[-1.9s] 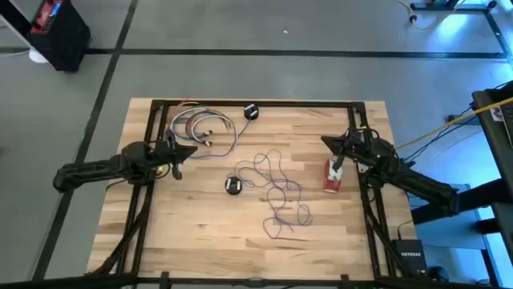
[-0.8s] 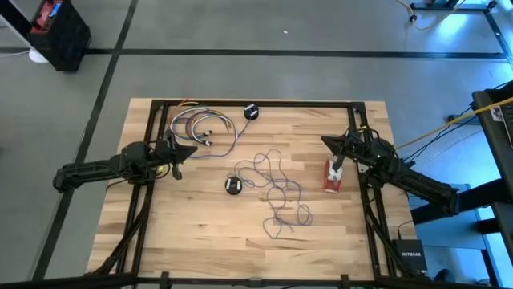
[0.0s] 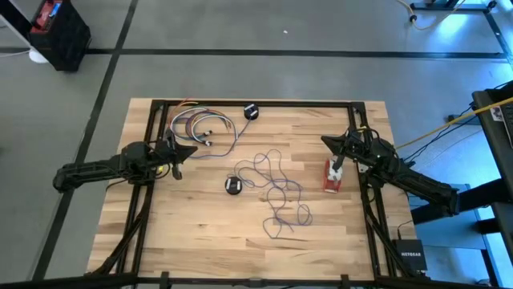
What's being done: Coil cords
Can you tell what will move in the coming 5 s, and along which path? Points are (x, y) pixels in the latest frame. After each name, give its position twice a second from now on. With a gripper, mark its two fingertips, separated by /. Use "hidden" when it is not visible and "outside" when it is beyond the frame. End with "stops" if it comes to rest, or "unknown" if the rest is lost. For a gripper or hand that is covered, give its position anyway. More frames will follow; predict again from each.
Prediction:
round black puck device: (233, 185) (233, 185) (233, 185) (233, 185) (233, 185) (233, 185) (233, 185) (233, 185) (241, 185) stops
robot's left gripper: (199, 149)/(199, 150) (199, 149)/(199, 150) (199, 149)/(199, 150) (199, 149)/(199, 150) (195, 145)/(196, 145) (219, 157)/(219, 158) (226, 186)/(226, 187) (221, 184)/(221, 184) (233, 190)/(233, 190) (238, 192)/(238, 192) (236, 199)/(236, 199)
robot's right gripper: (320, 139)/(321, 138) (320, 139)/(321, 138) (320, 139)/(321, 138) (321, 138)/(321, 138) (327, 128)/(328, 128) (320, 135)/(320, 135) (297, 159)/(297, 155) (275, 182)/(275, 174) (266, 188)/(265, 180) (261, 192)/(259, 185) (255, 190)/(253, 185)

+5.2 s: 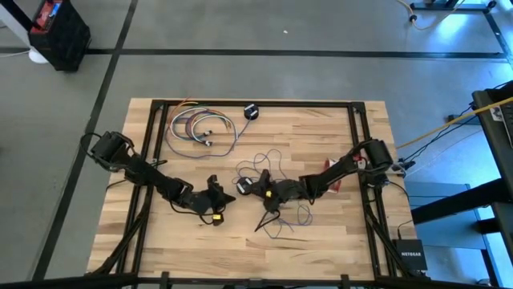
round black puck device: (244, 185) (245, 186) (246, 187) (247, 188) (243, 186) (241, 186) (248, 195) (252, 200) stops
robot's left gripper: (236, 200)/(236, 200) (236, 200)/(236, 200) (235, 200)/(235, 200) (235, 200)/(236, 200) (235, 200)/(236, 201) (236, 200)/(236, 201) (244, 198)/(244, 198) (249, 183)/(249, 183) (242, 189)/(243, 192) (246, 189)/(248, 197) (247, 190)/(248, 197)
robot's right gripper: (252, 193)/(250, 188) (248, 192)/(246, 187) (254, 192)/(251, 187) (255, 191)/(251, 185) (249, 186)/(247, 182) (248, 182)/(248, 182) (256, 190)/(256, 190) stops

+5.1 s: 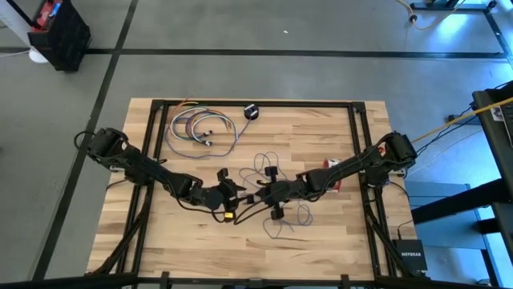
round black puck device: (250, 198) (249, 197) (252, 179) (256, 161) (256, 165) (256, 165) (241, 153) (227, 140) (227, 138) (235, 148) (243, 157)
robot's left gripper: (247, 190)/(248, 197) (247, 194)/(247, 194) (246, 173)/(246, 174) (250, 158)/(250, 159) (250, 162)/(250, 162) (250, 162)/(250, 162) (246, 164)/(246, 164) (218, 139)/(218, 139) (221, 137)/(221, 138) (233, 152)/(233, 152) (237, 155)/(237, 155)
robot's right gripper: (256, 194)/(256, 193) (256, 195)/(256, 194) (284, 189)/(284, 182) (275, 181)/(278, 175) (262, 176)/(263, 170) (256, 174)/(256, 168) (262, 180)/(262, 178) (277, 196)/(277, 195) (276, 209)/(275, 205) (260, 191)/(260, 183) (250, 172)/(251, 164)

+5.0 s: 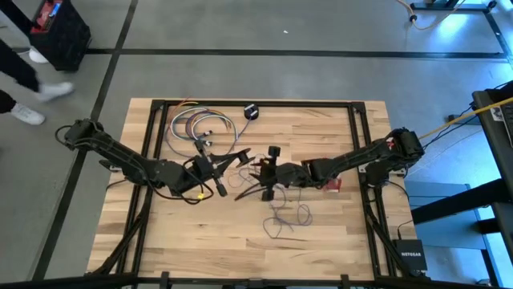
robot's right gripper: (250, 172)/(251, 164) (245, 177)/(246, 169) (244, 169)/(244, 169) (244, 174)/(244, 174) (239, 180)/(239, 180) (241, 178)/(241, 177) (261, 184)/(263, 178) (248, 183)/(250, 174) (243, 183)/(245, 174) (246, 185)/(248, 176) (245, 181)/(247, 172)

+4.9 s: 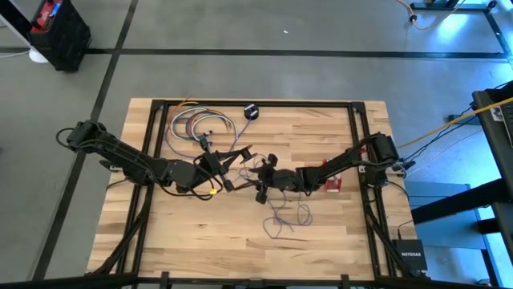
round black puck device: (245, 153) (245, 153) (245, 152) (244, 153) (244, 153) (244, 158) (244, 163) (245, 171) (247, 180) (249, 187) (249, 185)
robot's left gripper: (240, 151)/(241, 152) (240, 151)/(241, 152) (240, 150)/(241, 150) (240, 150)/(240, 151) (240, 151)/(240, 151) (240, 155)/(240, 155) (241, 161)/(241, 161) (244, 161)/(244, 161) (243, 162)/(244, 163) (249, 180)/(249, 180) (249, 180)/(249, 181)
robot's right gripper: (246, 180)/(248, 171) (246, 176)/(246, 175) (244, 183)/(244, 182) (245, 181)/(245, 181) (252, 175)/(252, 175) (262, 157)/(263, 156) (266, 156)/(266, 156) (253, 170)/(254, 168) (261, 182)/(261, 171) (261, 187)/(260, 176) (254, 185)/(254, 174)

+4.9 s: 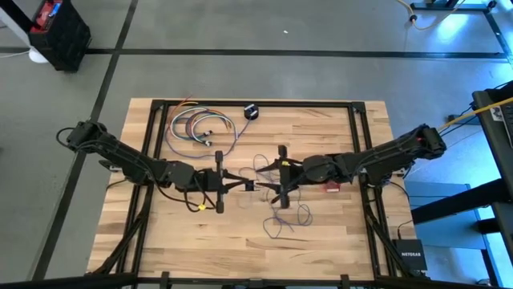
round black puck device: (249, 185) (249, 185) (252, 176) (268, 158) (269, 160) (269, 160) (269, 160) (271, 152) (269, 144) stops
robot's left gripper: (249, 180)/(249, 181) (249, 180)/(249, 181) (245, 169)/(246, 176) (250, 172)/(252, 180) (253, 166)/(255, 173) (255, 168)/(256, 174) (255, 170)/(256, 172) (257, 179)/(257, 180) (247, 197)/(247, 197) (239, 192)/(238, 200) (220, 193)/(223, 201)
robot's right gripper: (255, 184)/(255, 173) (253, 181)/(253, 180) (258, 170)/(258, 169) (274, 154)/(274, 154) (274, 156)/(275, 155) (275, 156)/(275, 156) (275, 157)/(275, 156) (277, 149)/(277, 149) (275, 142)/(276, 141) (275, 142)/(275, 141) (274, 147)/(274, 146)

